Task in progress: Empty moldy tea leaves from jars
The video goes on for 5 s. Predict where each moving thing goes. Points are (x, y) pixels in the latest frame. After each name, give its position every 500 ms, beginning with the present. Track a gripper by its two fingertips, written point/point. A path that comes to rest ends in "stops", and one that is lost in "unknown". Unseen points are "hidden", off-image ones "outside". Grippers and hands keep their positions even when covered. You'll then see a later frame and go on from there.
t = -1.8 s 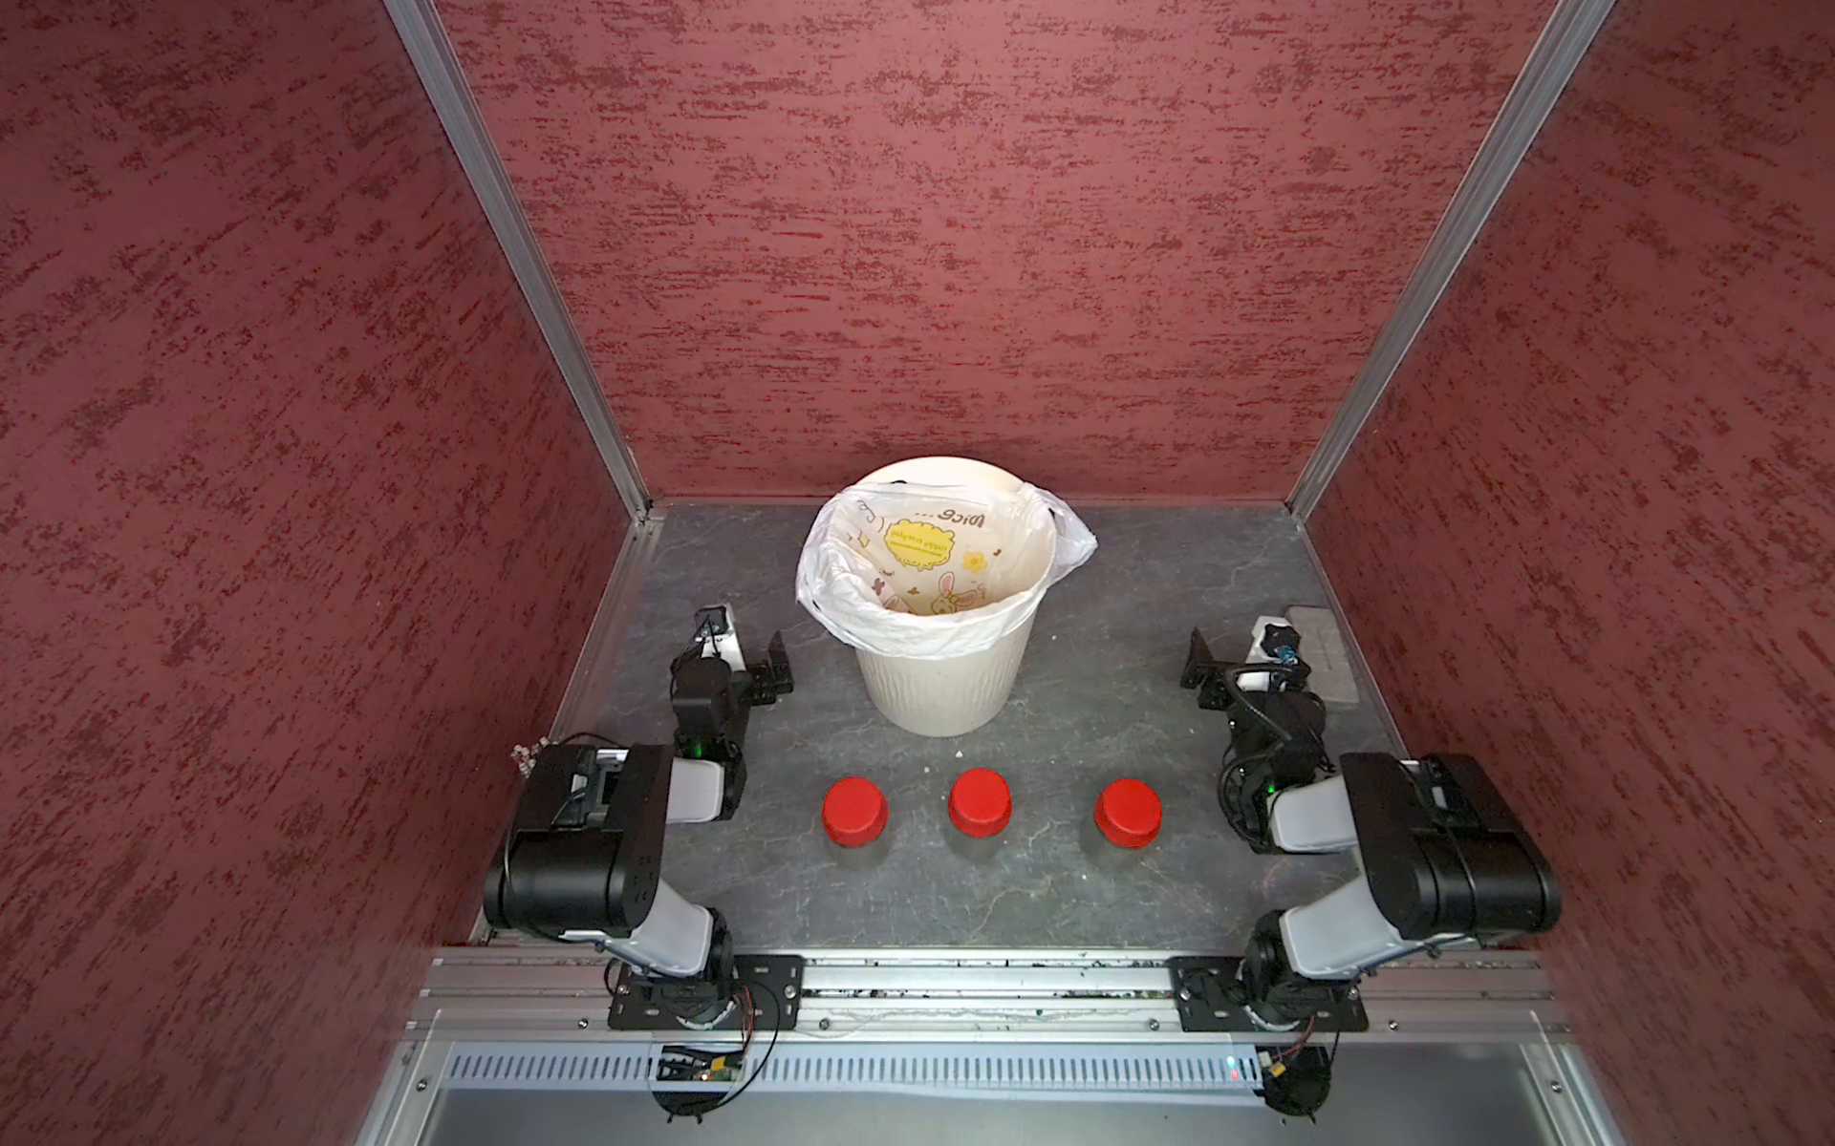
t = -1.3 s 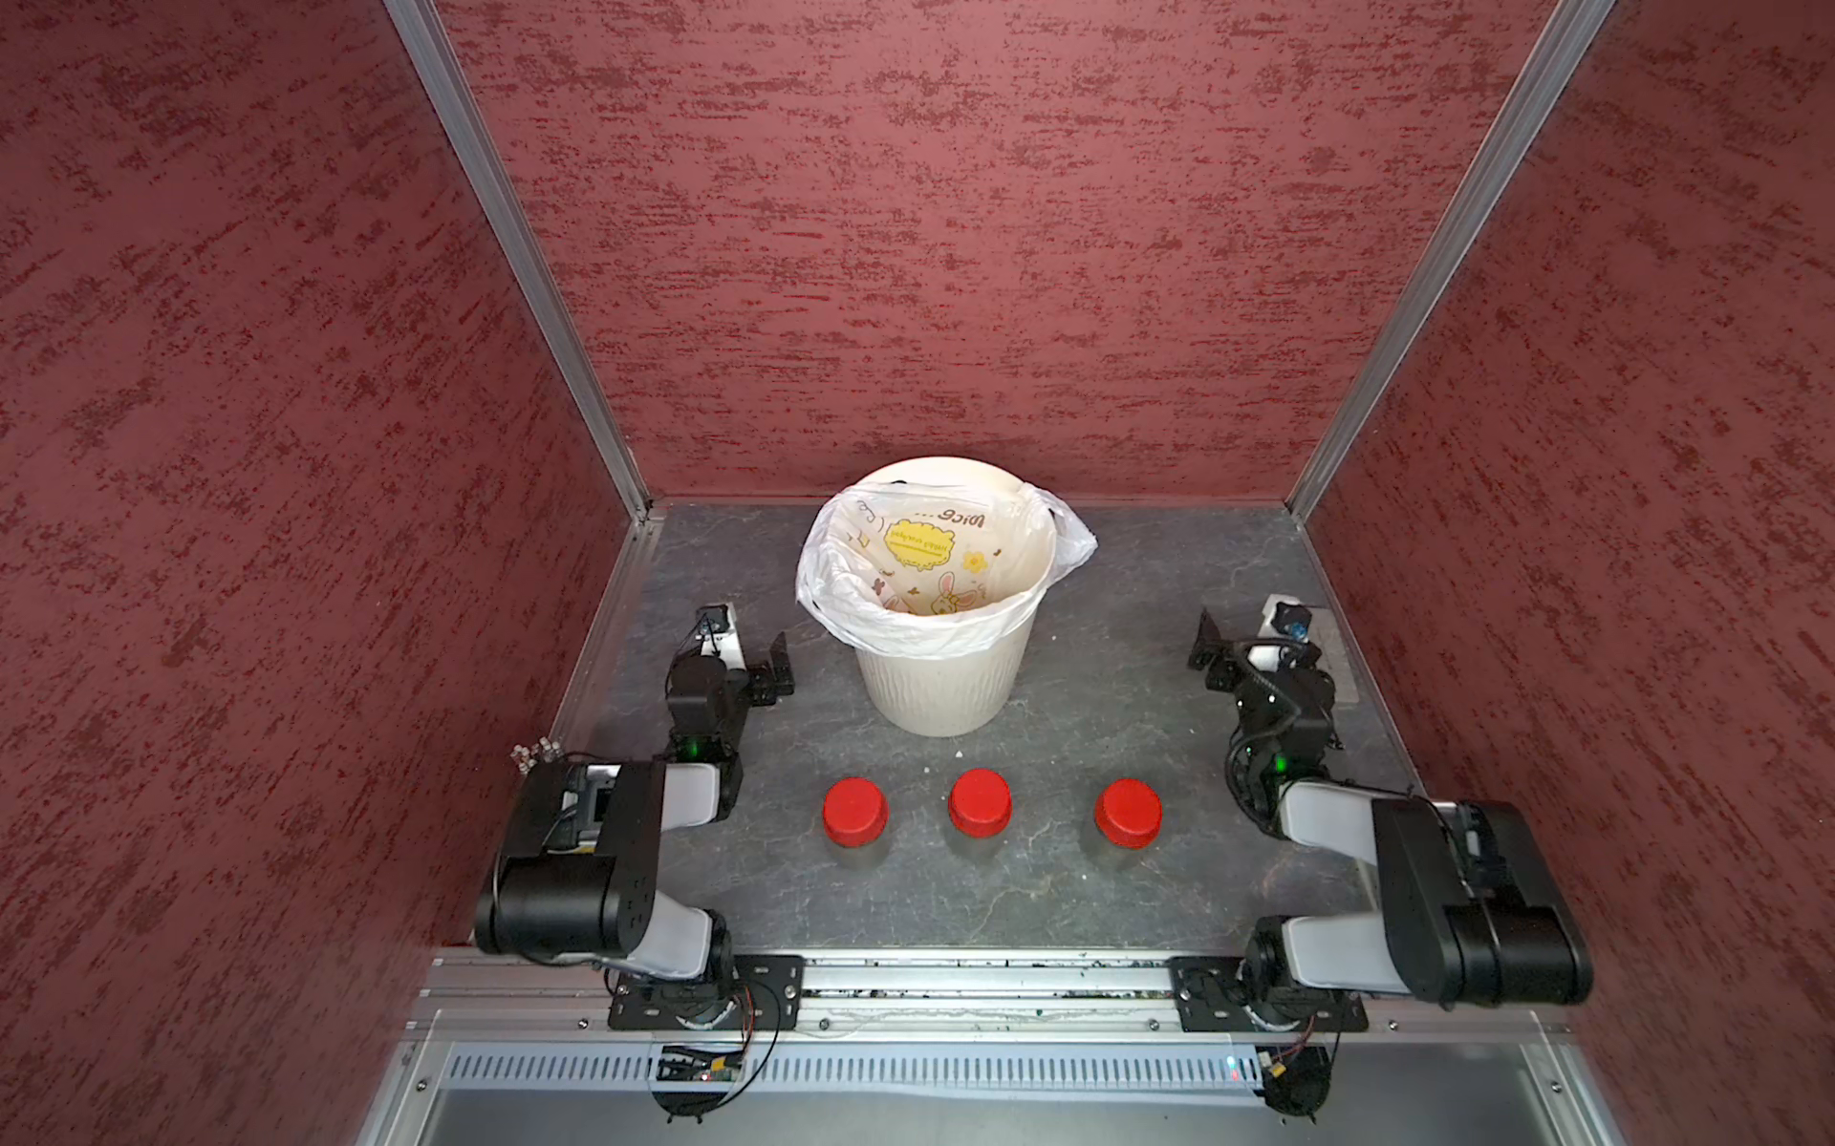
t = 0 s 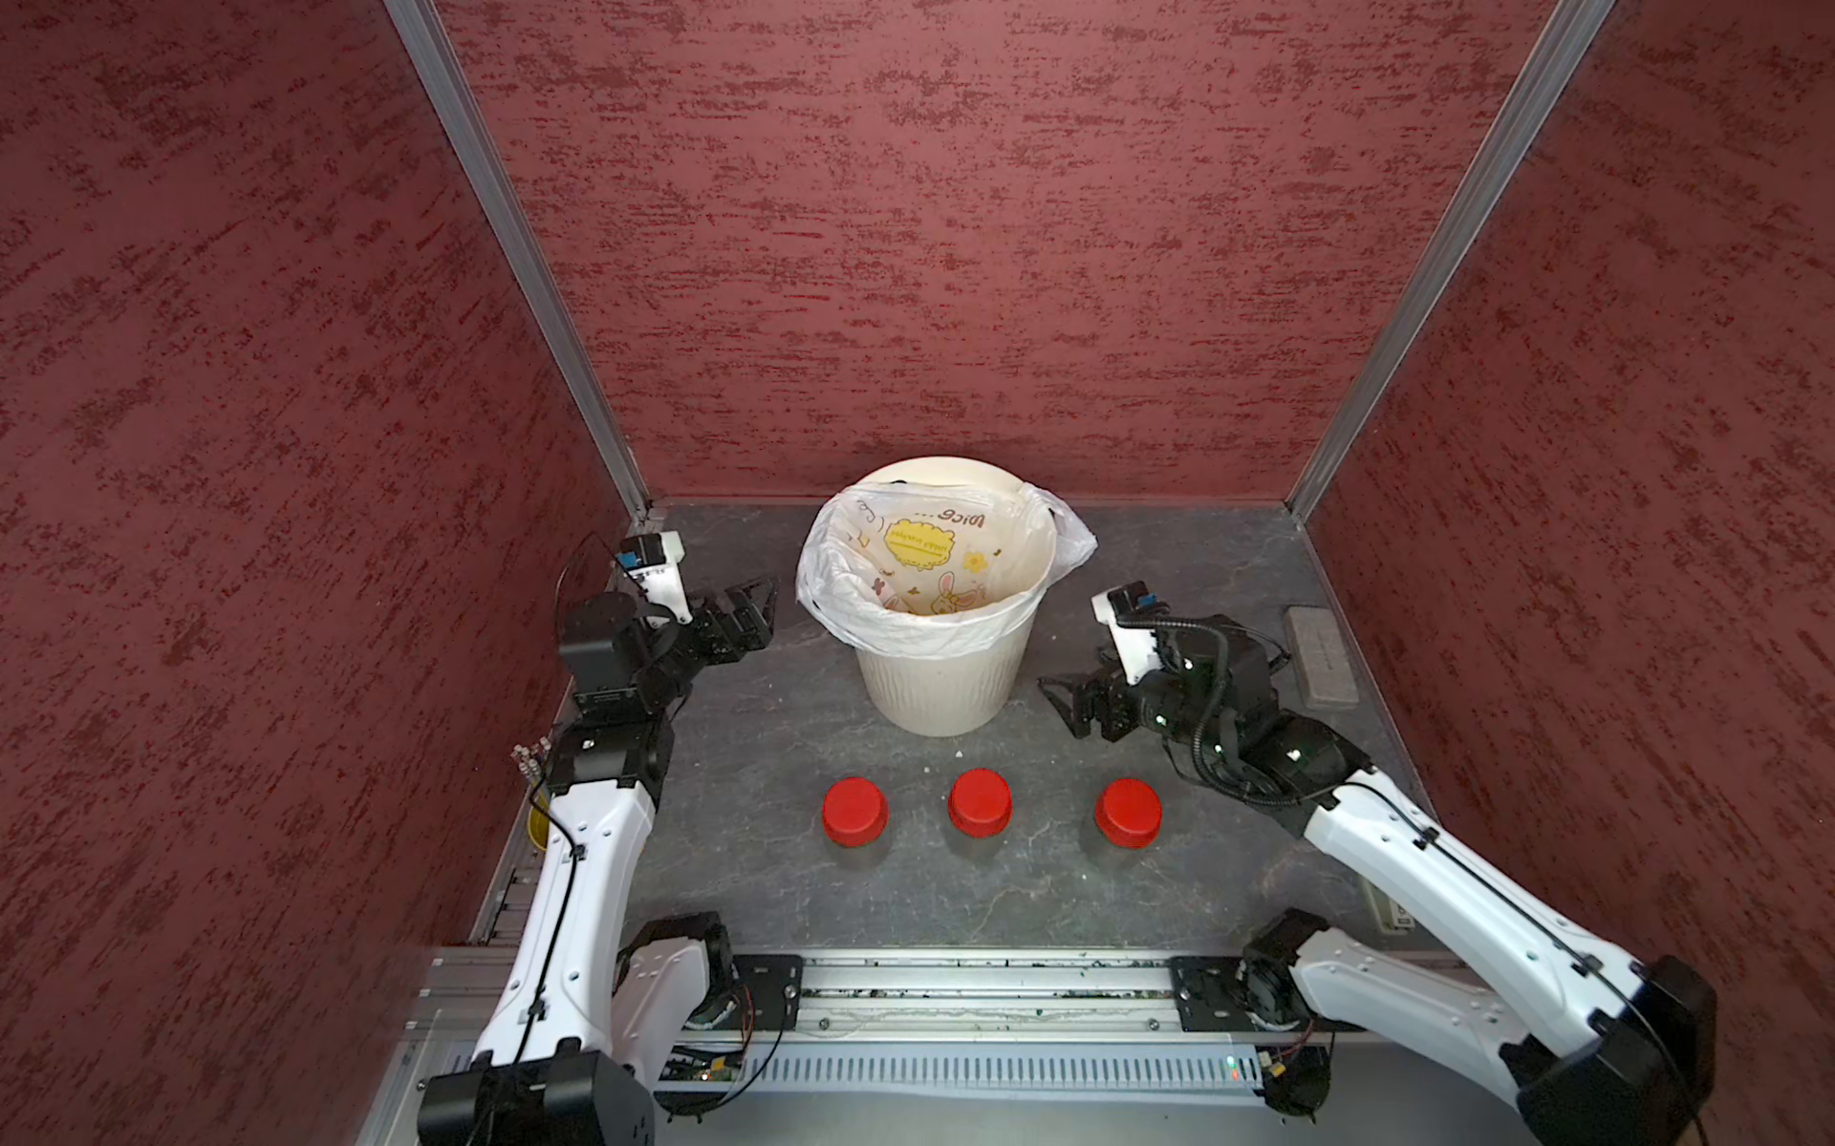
clear jar with red lid: (981, 811) (981, 811) (980, 811) (979, 809) (978, 808) (978, 805) (981, 805) (961, 735) (940, 674) (914, 654) (895, 642)
robot's left gripper: (716, 589)/(776, 579) (717, 588)/(777, 579) (720, 591)/(779, 583) (721, 595)/(780, 587) (722, 595)/(781, 588) (723, 593)/(783, 589) (723, 591)/(783, 588) (737, 579)/(794, 592) (792, 591)/(838, 643) (849, 600)/(882, 674) (870, 603)/(894, 681)
robot's right gripper: (1035, 684)/(1088, 655) (981, 785)/(1024, 740) (954, 821)/(995, 773) (951, 817)/(994, 771) (947, 819)/(988, 775) (945, 814)/(981, 775) (954, 808)/(990, 771) (925, 736)/(966, 698) (922, 666)/(964, 625) (891, 651)/(926, 606) (875, 638)/(907, 593)

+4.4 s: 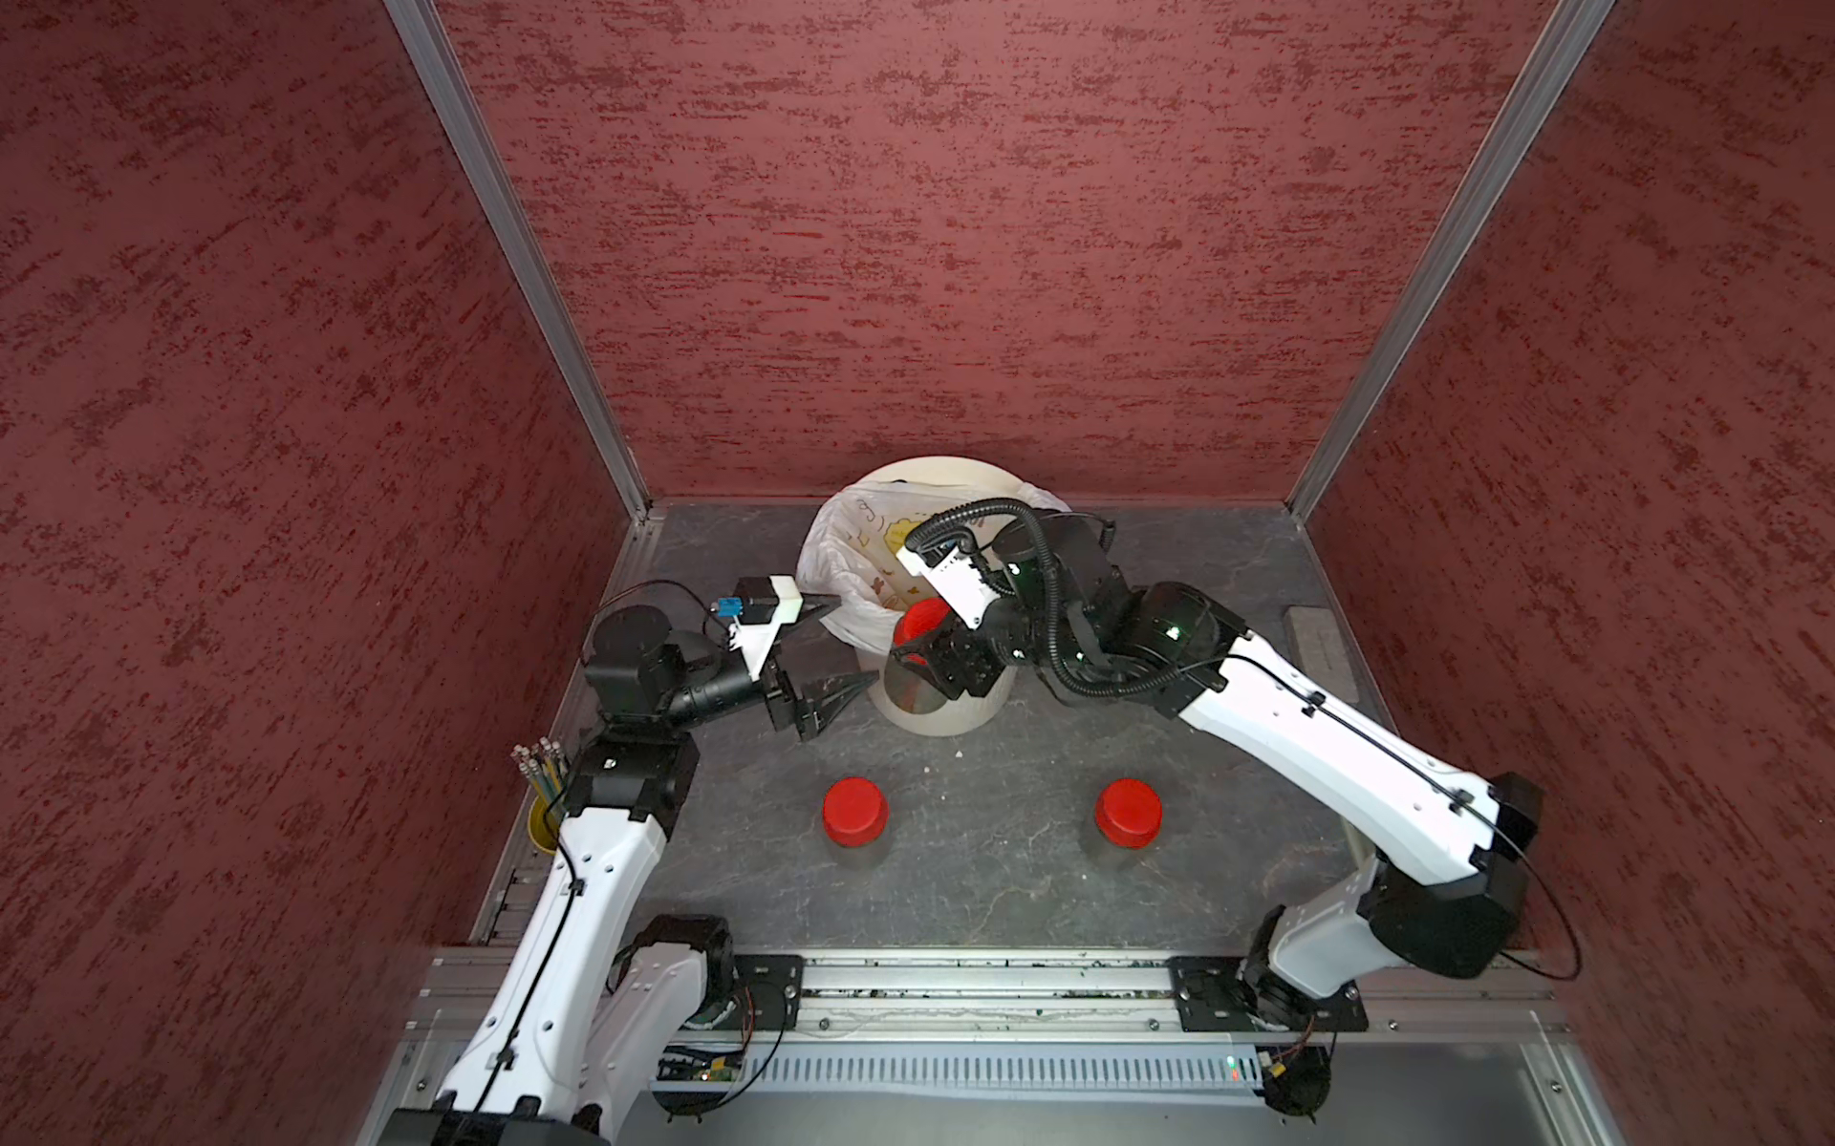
clear jar with red lid: (917, 656) (898, 644) (890, 637) (884, 636) stops
robot's left gripper: (842, 602)/(876, 673) (869, 605)/(894, 682) (877, 601)/(899, 674) (883, 602)/(904, 676) (887, 605)/(906, 675) stops
robot's right gripper: (896, 653)/(933, 609) (876, 638)/(909, 593) (872, 639)/(902, 593) (865, 641)/(893, 596) (861, 638)/(888, 593) (859, 632)/(886, 586) (859, 634)/(887, 586) (863, 628)/(898, 573) (873, 624)/(907, 568) (873, 624)/(905, 571) (872, 625)/(897, 583)

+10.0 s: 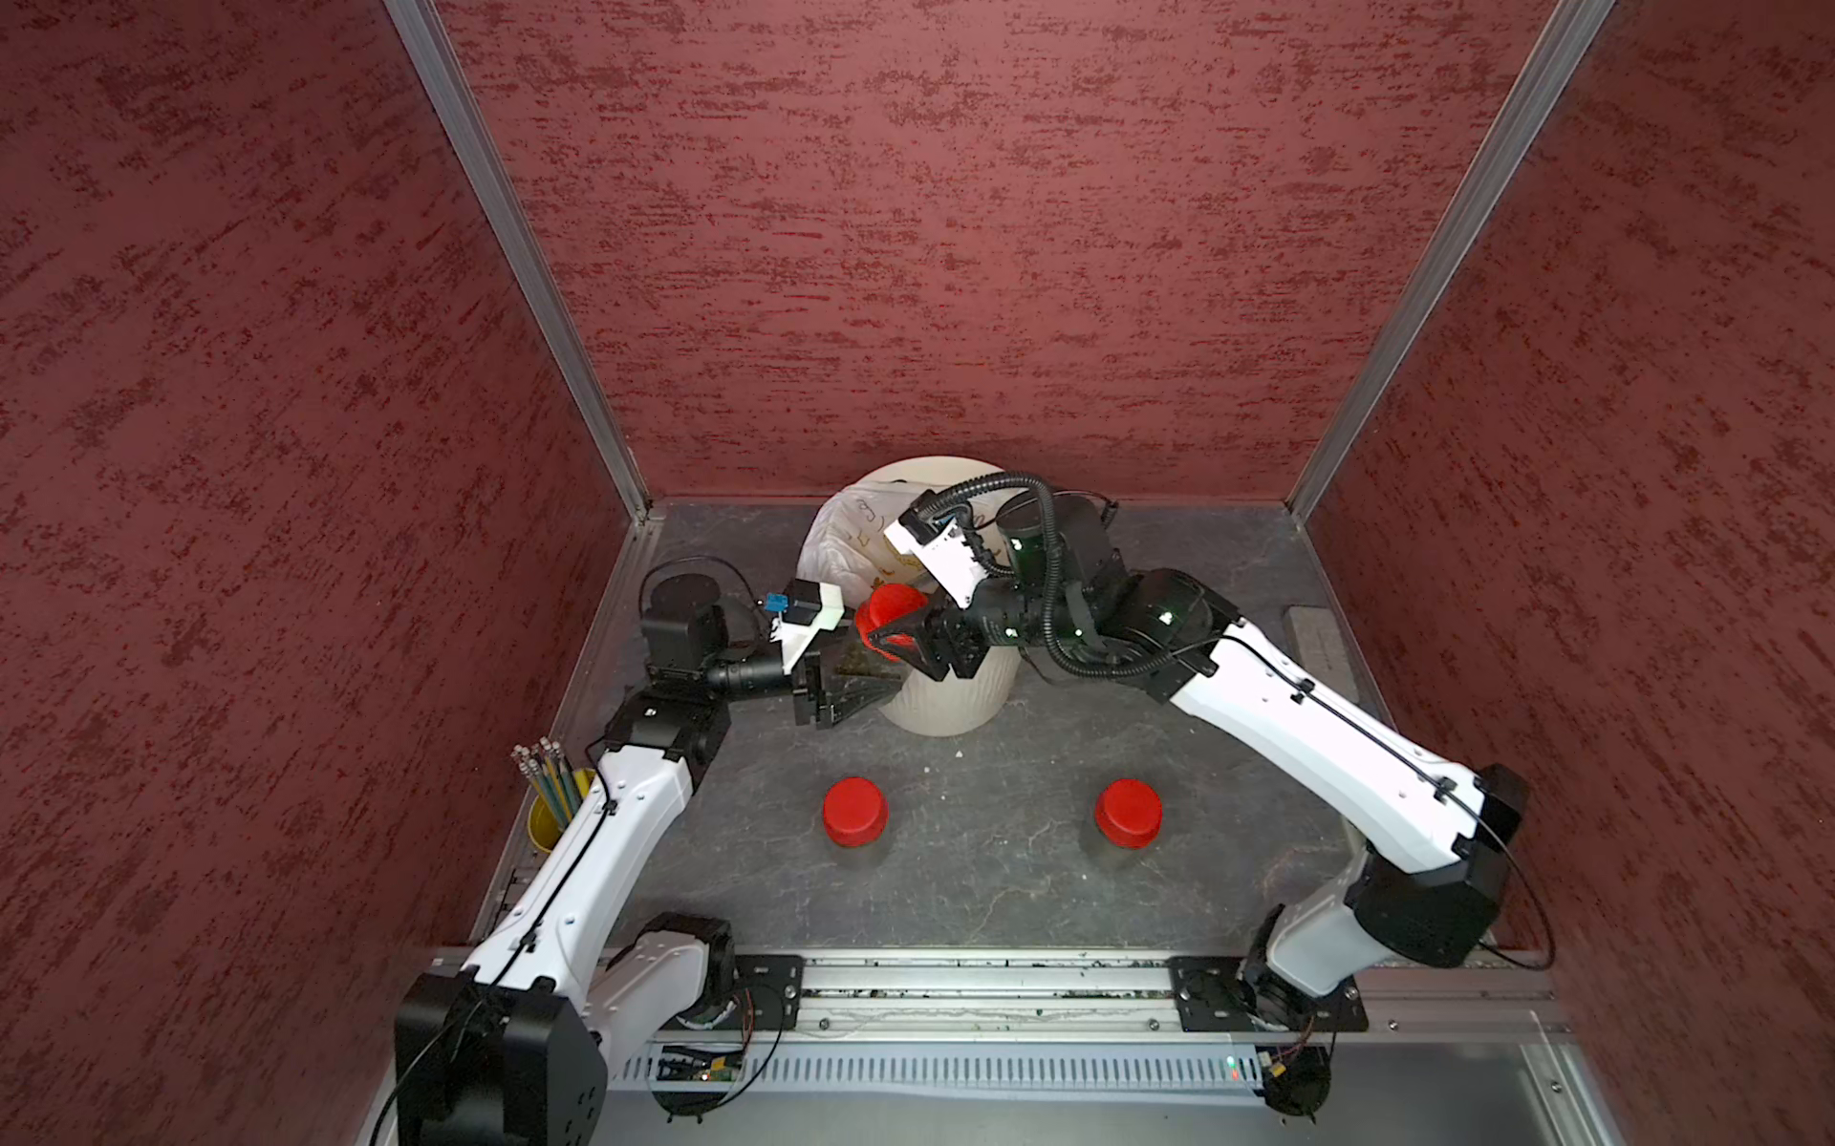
robot's right gripper: (874, 634)/(906, 592) (881, 642)/(896, 589) (888, 649)/(891, 590) (884, 653)/(882, 587) (859, 632)/(875, 550) (884, 638)/(929, 575) (871, 631)/(919, 577) (865, 634)/(912, 585) (867, 632)/(907, 590) stops

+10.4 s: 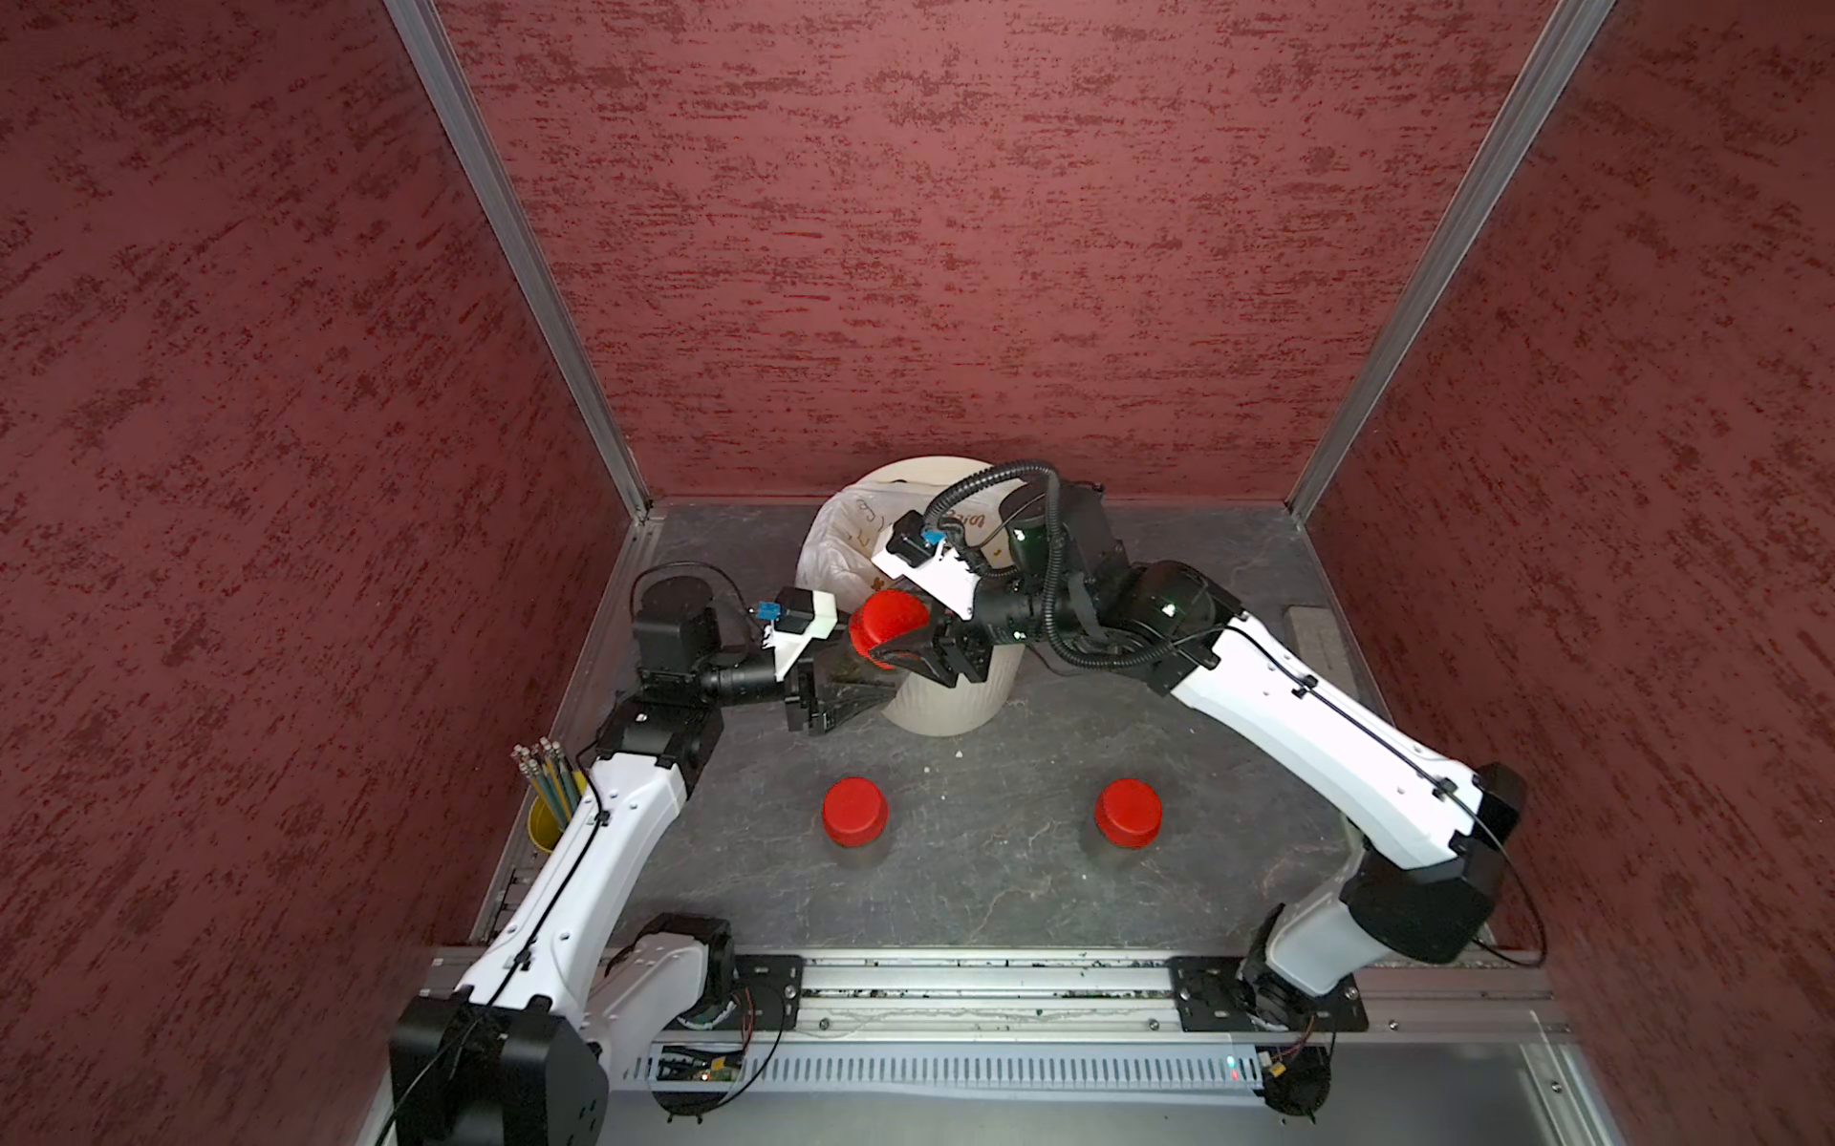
robot's right gripper: (874, 651)/(891, 596) (881, 662)/(881, 601) (883, 662)/(879, 601) (875, 661)/(880, 570) (887, 639)/(924, 565) (869, 638)/(918, 576) (865, 636)/(914, 581) (861, 639)/(907, 587) (861, 639)/(901, 593) stops

